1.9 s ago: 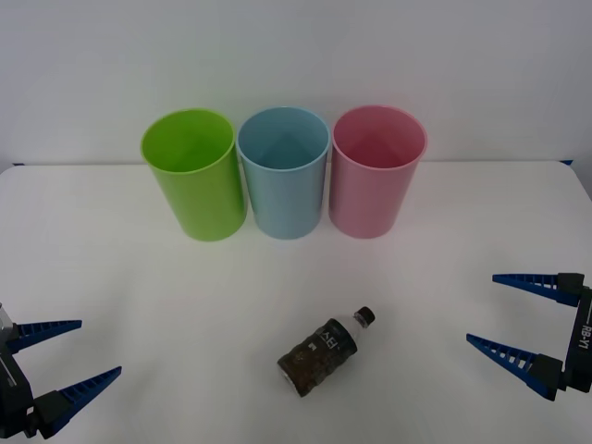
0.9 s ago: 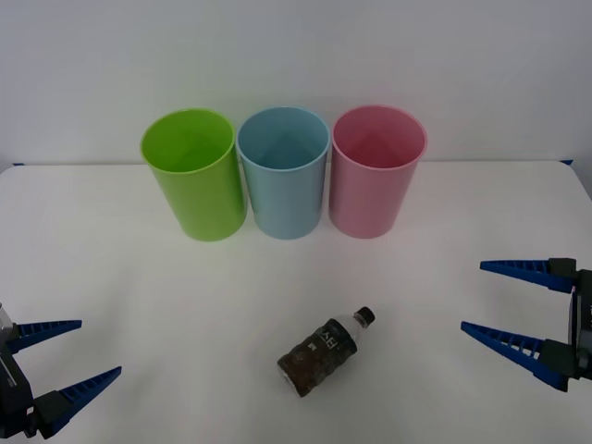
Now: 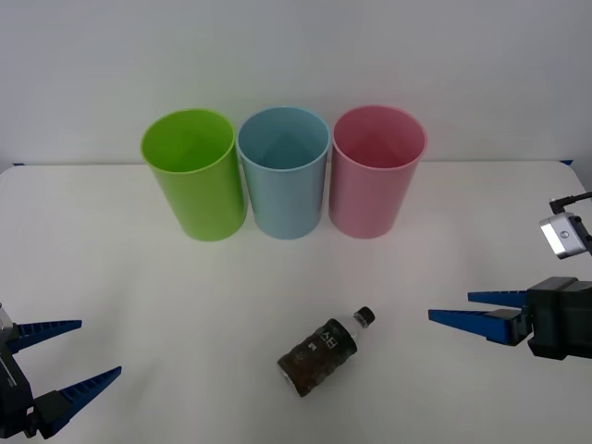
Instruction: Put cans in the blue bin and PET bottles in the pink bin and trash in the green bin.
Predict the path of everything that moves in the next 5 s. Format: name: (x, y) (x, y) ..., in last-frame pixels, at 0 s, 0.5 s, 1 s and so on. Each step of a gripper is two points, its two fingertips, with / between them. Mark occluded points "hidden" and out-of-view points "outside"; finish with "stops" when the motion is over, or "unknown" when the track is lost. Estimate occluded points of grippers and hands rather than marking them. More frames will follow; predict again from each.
PET bottle with dark label: (325, 352) (325, 352) (325, 352) (325, 352) (325, 352) (325, 352) (325, 352) (325, 353) (326, 354) (329, 348) (337, 330)
robot's right gripper: (436, 315)/(471, 299) (395, 321)/(442, 329) (375, 332)/(425, 361) (350, 326)/(399, 363) (338, 323)/(385, 363) (324, 329)/(369, 372) (311, 330)/(355, 373) (311, 334)/(354, 376) (298, 337)/(339, 379) (306, 346)/(324, 364) (313, 336)/(324, 346)

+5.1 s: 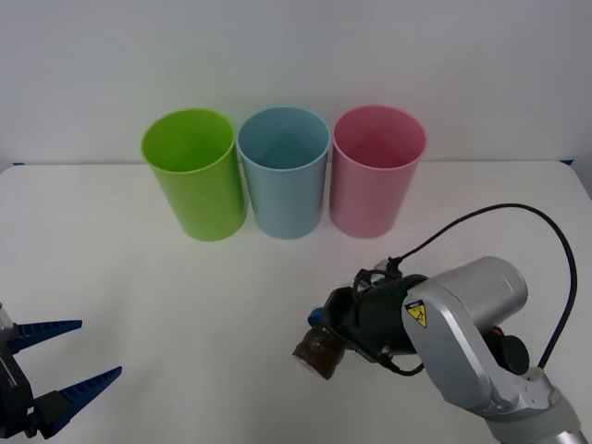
PET bottle with dark label: (339, 326) (356, 263) (372, 200) (389, 135) (403, 35) (406, 53) (398, 78) (387, 107) (364, 179) stops
robot's right gripper: (317, 326)/(329, 335) (334, 284)/(346, 287) (358, 235)/(368, 231) (351, 139)/(361, 134) (371, 35)/(383, 35) (382, 54)/(394, 52) (374, 85)/(387, 82) (370, 98)/(386, 94) (352, 102)/(401, 88) (356, 70)/(405, 57) (397, 138)/(433, 106)

